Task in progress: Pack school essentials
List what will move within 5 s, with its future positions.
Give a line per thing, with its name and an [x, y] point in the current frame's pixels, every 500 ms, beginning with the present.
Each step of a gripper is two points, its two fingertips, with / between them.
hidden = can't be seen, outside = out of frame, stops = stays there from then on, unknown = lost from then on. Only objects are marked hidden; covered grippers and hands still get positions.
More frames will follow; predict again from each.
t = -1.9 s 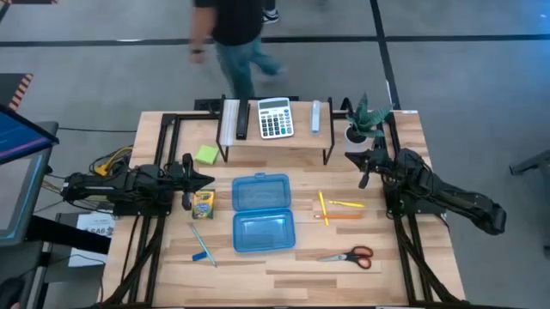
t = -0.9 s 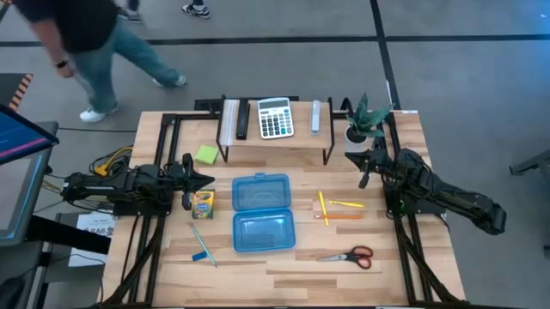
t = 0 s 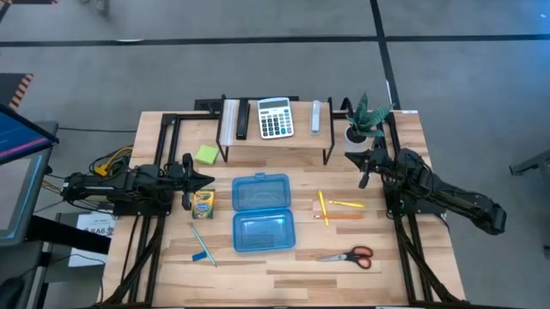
robot's right gripper: [345, 155]/[346, 154] [345, 155]/[346, 154] [345, 155]/[346, 153] [345, 155]/[346, 153] [345, 155]/[346, 153] [345, 155]/[346, 153] [349, 148]/[349, 147] [349, 150]/[349, 148] [331, 168]/[331, 166] [323, 196]/[322, 193] [320, 212]/[320, 201]

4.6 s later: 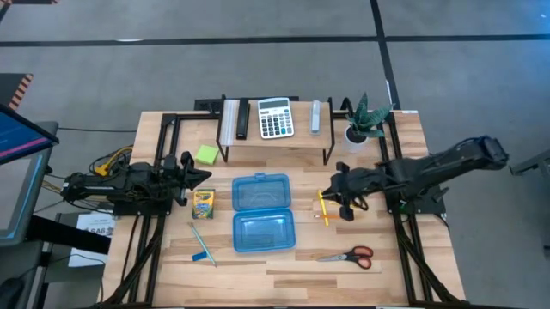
orange pencil: [338, 216] [338, 216] [338, 216] [338, 216] [336, 224] [335, 229] [335, 229] [334, 229] [333, 233] [331, 239] [330, 243]
robot's right gripper: [322, 200]/[322, 195] [320, 215]/[320, 204] [319, 221]/[319, 210] [319, 222]/[319, 213] [317, 214]/[317, 214] [315, 221]/[315, 218] [313, 232]/[313, 220] [314, 225]/[314, 223] [313, 222]/[313, 222] [317, 213]/[317, 210] [318, 197]/[322, 188]

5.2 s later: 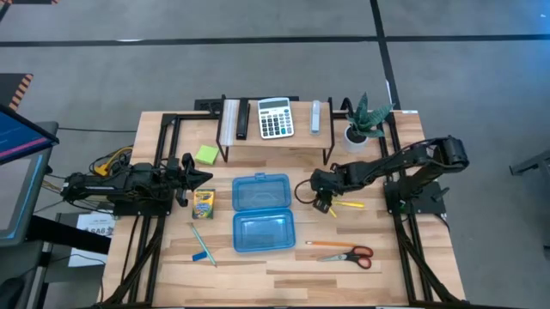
yellow pen: [323, 203] [323, 201] [327, 197] [327, 198] [327, 208] [329, 232] [329, 243] hidden [327, 236] hidden [321, 299]
robot's right gripper: [316, 196]/[321, 187] [317, 198]/[320, 192] [319, 194]/[320, 193] [319, 195]/[319, 194] [313, 199]/[314, 198] [309, 207]/[309, 205] [322, 241]/[321, 235] [321, 247]/[321, 239] [319, 232]/[319, 226] [317, 222]/[317, 221] [315, 215]/[315, 215]

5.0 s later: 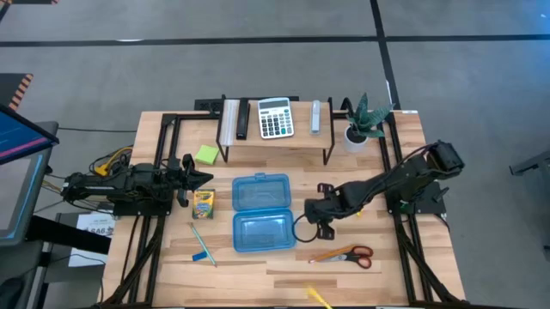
robot's right gripper: [315, 215]/[315, 215] [322, 216]/[322, 216] [323, 267]/[322, 263] [320, 296]/[317, 285] outside/[323, 303] outside/[321, 303] outside/[321, 306] outside/[323, 303] outside/[322, 305] outside [325, 298]/[325, 298]

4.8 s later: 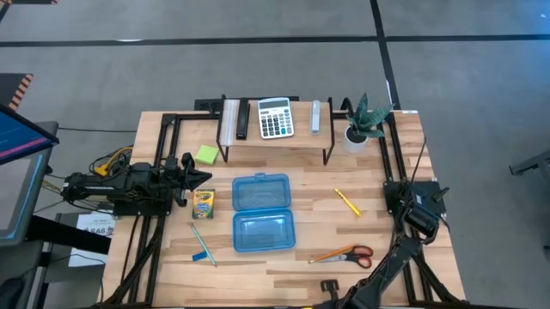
yellow pen: [324, 307] [314, 284] [311, 281] hidden hidden hidden hidden hidden hidden [311, 256] [311, 258]
orange pencil: [333, 253] [333, 253] [333, 253] [333, 253] [333, 253] [331, 242] [329, 229] [327, 215] [326, 210] stops
robot's right gripper: outside [320, 282]/[320, 282] [309, 295]/[307, 287] [306, 294]/[303, 281] [306, 277]/[305, 275] [304, 266]/[304, 264] [301, 254]/[301, 253] [300, 256]/[300, 253] [300, 261]/[300, 256] [300, 267]/[300, 263] [296, 267]/[295, 257]

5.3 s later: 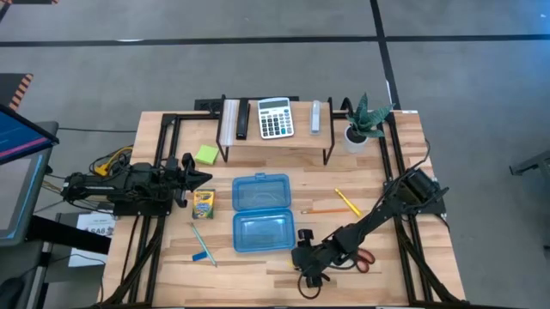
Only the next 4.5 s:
robot's right gripper: [296, 270]/[294, 256] [299, 260]/[298, 256] [299, 258]/[299, 254] [302, 253]/[301, 250] [305, 249]/[305, 248] [307, 255]/[307, 248] [310, 250]/[310, 246] [310, 248]/[310, 246] [309, 247]/[309, 245] [308, 243]/[308, 242]

